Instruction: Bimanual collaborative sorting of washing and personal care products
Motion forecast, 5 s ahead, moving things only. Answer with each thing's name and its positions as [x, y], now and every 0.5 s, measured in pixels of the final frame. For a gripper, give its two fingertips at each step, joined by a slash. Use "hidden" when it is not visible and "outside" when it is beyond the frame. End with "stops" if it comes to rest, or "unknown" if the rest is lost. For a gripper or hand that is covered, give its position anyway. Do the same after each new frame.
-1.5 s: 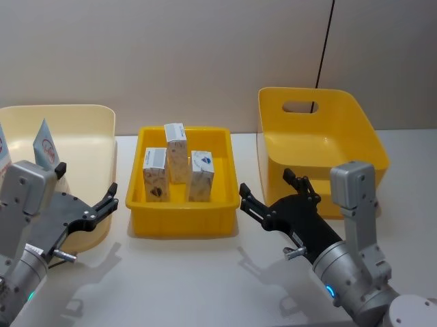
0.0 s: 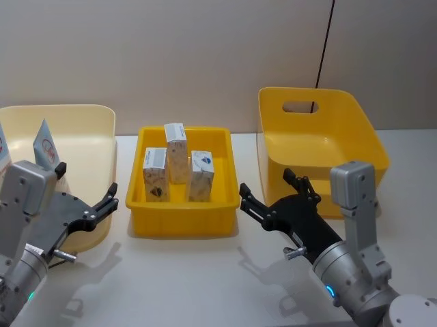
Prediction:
left gripper: [63, 165]/[114, 185] [64, 165]/[115, 185] [65, 164]/[116, 185] [66, 164]/[117, 185] [66, 164]/[117, 185] [66, 164]/[117, 185] [66, 164]/[117, 185] [54, 167]/[106, 186] [43, 176]/[96, 192] [32, 172]/[85, 184] [23, 159]/[76, 167]

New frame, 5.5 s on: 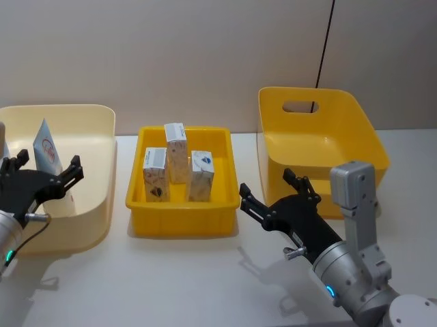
blue and white cleanser tube: [53, 172] [53, 172] [58, 169] [64, 169] [67, 169] [63, 154] [52, 122] [71, 114] [114, 122] [153, 135] [165, 139]
left gripper: [25, 152]/[76, 158] [36, 150]/[86, 155] [45, 151]/[84, 153] [61, 153]/[74, 152] [64, 152]/[77, 151] [58, 133]/[72, 132] [48, 104]/[63, 102] [68, 96]/[83, 95] [113, 103]/[128, 104] [153, 113]/[166, 116] [165, 118]/[178, 121]

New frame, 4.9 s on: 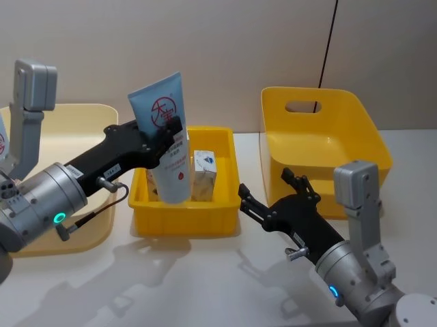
blue and white cleanser tube: [165, 138] [166, 140] [167, 141] [167, 141] [168, 141] [168, 141] [169, 142] [170, 143] [178, 141] [202, 132] [260, 106]
left gripper: [165, 117]/[178, 121] [166, 119]/[180, 123] [167, 119]/[181, 123] [167, 119]/[181, 123] [168, 119]/[181, 123] [168, 119]/[182, 123] [169, 119]/[183, 123] [168, 118]/[185, 124] [162, 114]/[193, 127] [160, 112]/[198, 129] [160, 112]/[198, 129]
right gripper: [242, 187]/[285, 171] [218, 186]/[259, 164] [190, 181]/[231, 155] [171, 177]/[213, 151] [160, 175]/[203, 151] [152, 174]/[193, 154] [146, 173]/[183, 157] [149, 173]/[175, 161] [157, 171]/[182, 159] [180, 161]/[206, 151] [236, 131]/[265, 123]

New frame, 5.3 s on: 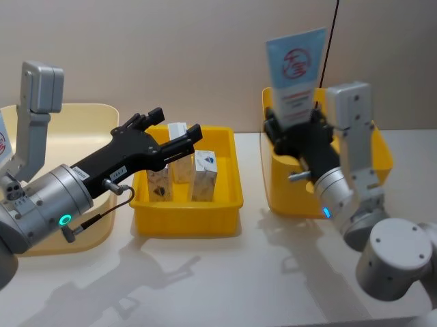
blue and white cleanser tube: [295, 91] [313, 91] [330, 91] [327, 110] [319, 134] [307, 144] [303, 146] [303, 149] [304, 151] stops
left gripper: [160, 112]/[198, 129] [159, 112]/[198, 129] [159, 112]/[197, 129] [158, 112]/[196, 129] [157, 112]/[195, 129] [156, 112]/[195, 129] [156, 112]/[195, 129] [156, 112]/[195, 129] [150, 118]/[189, 135] [143, 126]/[183, 144] [107, 148]/[152, 167]
right gripper: [270, 112]/[300, 107] [289, 112]/[318, 109] [309, 112]/[336, 110] [306, 119]/[339, 117] [298, 128]/[338, 126] [294, 132]/[339, 128] [292, 128]/[339, 125] [283, 108]/[332, 103] [274, 108]/[323, 100] [266, 114]/[315, 104] [251, 166]/[297, 153]

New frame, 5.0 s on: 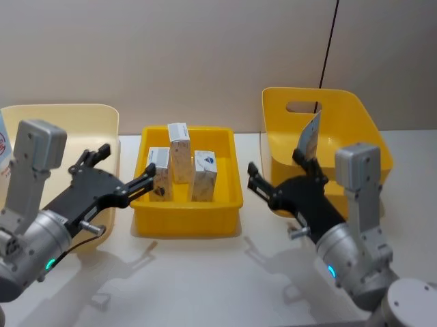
left gripper: [107, 148]/[152, 167] [90, 155]/[138, 174] [73, 161]/[123, 182] [66, 164]/[117, 185] [66, 164]/[117, 185] [65, 164]/[116, 185] stops
right gripper: [251, 166]/[297, 153] [249, 174]/[294, 161] [246, 183]/[290, 168] [235, 185]/[278, 169] [218, 182]/[259, 165] [202, 179]/[243, 163] [188, 176]/[229, 162] [184, 172]/[225, 160] [183, 168]/[223, 159] [189, 165]/[218, 159] [193, 160]/[216, 155]

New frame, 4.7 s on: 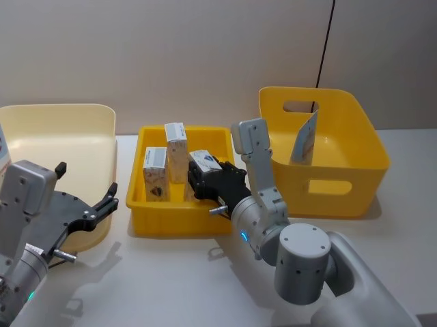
blue and white cleanser tube: [302, 152] [302, 152] hidden hidden hidden hidden [311, 155] [309, 155] [306, 155] stops
small white carton with blue logo: [201, 177] [202, 172] [223, 138] [244, 110] [270, 105] [297, 101] [318, 99] [318, 112] [294, 132] [282, 139] [281, 140]
right gripper: [192, 164]/[215, 159] [194, 157]/[216, 152] [215, 122]/[239, 118] [237, 93]/[264, 90] [264, 87]/[291, 85] [291, 82]/[318, 81] [313, 80]/[340, 79] [311, 92]/[337, 91] [300, 98]/[339, 98] [295, 100]/[342, 99] [290, 95]/[339, 93]

